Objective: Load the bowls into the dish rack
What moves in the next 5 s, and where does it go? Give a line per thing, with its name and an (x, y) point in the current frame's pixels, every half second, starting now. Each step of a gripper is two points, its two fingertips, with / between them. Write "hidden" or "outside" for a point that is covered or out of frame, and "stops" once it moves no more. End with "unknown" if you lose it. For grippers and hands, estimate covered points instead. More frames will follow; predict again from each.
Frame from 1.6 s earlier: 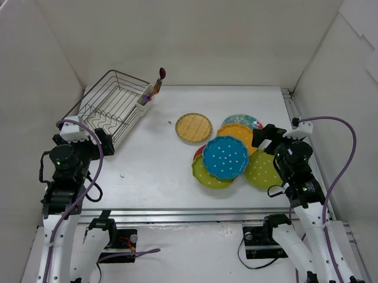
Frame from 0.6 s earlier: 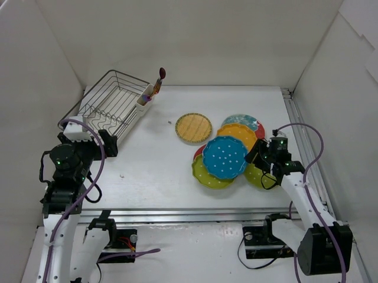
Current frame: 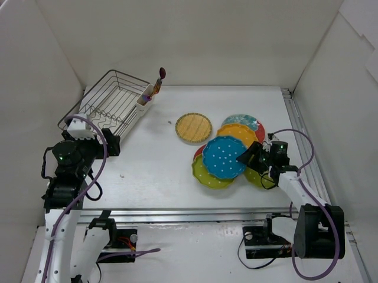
blue polka-dot scalloped dish: (226, 157) (225, 157) (223, 157) (222, 154) (219, 147) (216, 141) (214, 140) (213, 140) (212, 141) (211, 142) (206, 149)
robot's left gripper: (95, 137)/(118, 136) (97, 137)/(120, 136) (97, 137)/(121, 136) (106, 137)/(127, 137) (143, 138)/(159, 141) (180, 140)/(192, 143) (194, 139)/(202, 140) (198, 140)/(201, 140) (200, 142)/(203, 143) (201, 143)/(203, 144) (196, 148)/(197, 148)
robot's right gripper: (238, 158)/(246, 163) (235, 159)/(241, 163) (235, 159)/(237, 160) (237, 157)/(238, 158) (235, 144)/(237, 145) (233, 138)/(234, 139) (228, 139)/(229, 140) (228, 138)/(229, 138) (227, 138)/(228, 139) (226, 138)/(228, 138) (222, 135)/(229, 137)

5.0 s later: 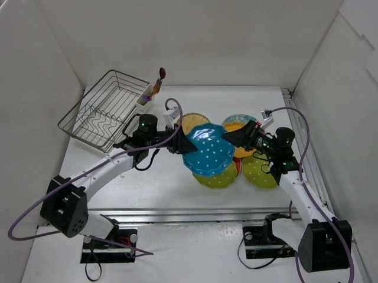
blue polka-dot scalloped dish: (209, 150) (156, 122) (104, 94) (95, 91) (89, 93) (85, 98) (84, 102) (85, 107) stops
robot's left gripper: (196, 147)/(197, 148) (146, 120)/(149, 120) (89, 98)/(93, 99) (80, 93)/(84, 95) (74, 90)/(77, 91) (72, 97)/(75, 98) (72, 101)/(75, 102) (76, 105)/(78, 106) (66, 99)/(75, 104) (48, 82)/(72, 86) (118, 75)/(138, 78)
robot's right gripper: (222, 135)/(229, 137) (230, 134)/(243, 135) (228, 136)/(240, 138) (217, 144)/(229, 145) (216, 146)/(228, 147) (216, 147)/(228, 148) (216, 148)/(228, 149) (216, 148)/(228, 150) (215, 149)/(227, 151) (218, 148)/(231, 150) (247, 143)/(258, 151)

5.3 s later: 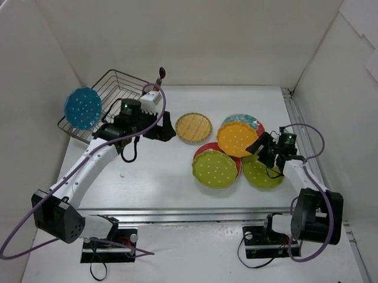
orange polka-dot scalloped dish: (238, 140) (238, 140) (240, 142) (243, 145) (243, 145) (243, 145) (242, 144) (241, 142) (240, 141) (239, 130) (225, 131)
robot's left gripper: (157, 128)/(174, 132) (146, 138)/(164, 144) (147, 139)/(165, 145) (148, 140)/(166, 146) (149, 141)/(166, 146) (150, 141)/(167, 147) (150, 141)/(167, 147) (150, 141)/(167, 147) (157, 143)/(173, 146) (173, 138)/(185, 137) (189, 131)/(201, 130)
robot's right gripper: (247, 149)/(257, 157) (249, 153)/(252, 156) (254, 153)/(254, 153) (257, 156)/(258, 156) (254, 153)/(259, 158) (251, 150)/(255, 156) (250, 150)/(253, 154) (251, 149)/(252, 152) (252, 147)/(253, 148) (251, 134)/(252, 136) (238, 133)/(238, 135)

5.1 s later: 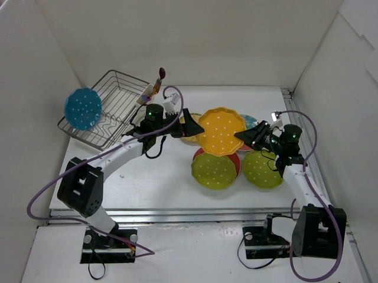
orange polka-dot scalloped dish: (221, 131) (215, 134) (215, 134) (208, 137) (173, 118) (113, 96) (93, 93) (89, 98) (88, 100) (90, 102) (92, 109)
robot's left gripper: (192, 131)/(203, 129) (202, 132)/(206, 131) (203, 133)/(205, 132) (197, 136)/(199, 136) (159, 114)/(162, 114) (95, 94)/(98, 95) (82, 89)/(85, 90) (77, 93)/(80, 94) (77, 96)/(80, 97) (78, 98)/(80, 99) (82, 105)/(84, 106)
robot's right gripper: (235, 134)/(236, 135) (230, 136)/(231, 137) (229, 134)/(231, 136) (227, 131)/(234, 138) (232, 136)/(242, 142) (229, 139)/(240, 144) (227, 142)/(236, 147) (227, 143)/(235, 148) stops

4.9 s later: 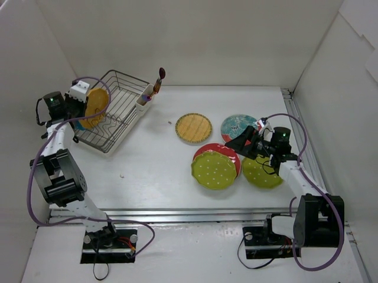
green polka-dot scalloped dish: (214, 170) (214, 170) (214, 170) (214, 170) (214, 170) (211, 169) (208, 169) (205, 169) (203, 168) stops
robot's left gripper: (82, 105)/(85, 106) (71, 102)/(79, 104) (67, 96)/(84, 98) (111, 72)/(127, 76) (170, 155)/(181, 155) (191, 171)/(200, 169) (194, 173)/(194, 173) (184, 170)/(185, 170) (184, 168)/(184, 168) (181, 168)/(187, 167) (185, 170)/(191, 168)
robot's right gripper: (225, 144)/(234, 150) (224, 145)/(233, 151) (225, 148)/(234, 154) (229, 158)/(241, 163) (231, 162)/(243, 168) (234, 166)/(241, 169) (232, 167)/(239, 170) (227, 165)/(234, 167) (222, 167)/(224, 168) (220, 167)/(221, 167) (219, 167)/(219, 167)

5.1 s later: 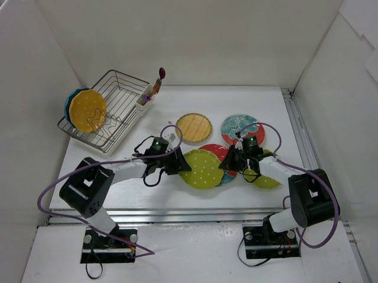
green polka-dot scalloped dish: (201, 169) (202, 169) (198, 169) (195, 167) (195, 167) (195, 166) (196, 165) (194, 163) (187, 151) (145, 122) (114, 107)
robot's left gripper: (186, 171)/(191, 169) (187, 171)/(190, 170) (186, 173)/(188, 172) (190, 169)/(192, 168) (187, 169)/(189, 168) (186, 169)/(190, 168) (186, 169)/(188, 169) (186, 167)/(187, 167) (174, 149)/(176, 149) (147, 129)/(149, 129) (107, 107)/(110, 108)
robot's right gripper: (219, 167)/(219, 167) (220, 166)/(220, 166) (217, 165)/(217, 165) (212, 162)/(212, 162) (210, 161)/(211, 161) (211, 159)/(211, 159) (213, 158)/(214, 158) (210, 156)/(218, 157) (210, 149)/(221, 150) (220, 144)/(232, 146) (220, 145)/(232, 146)

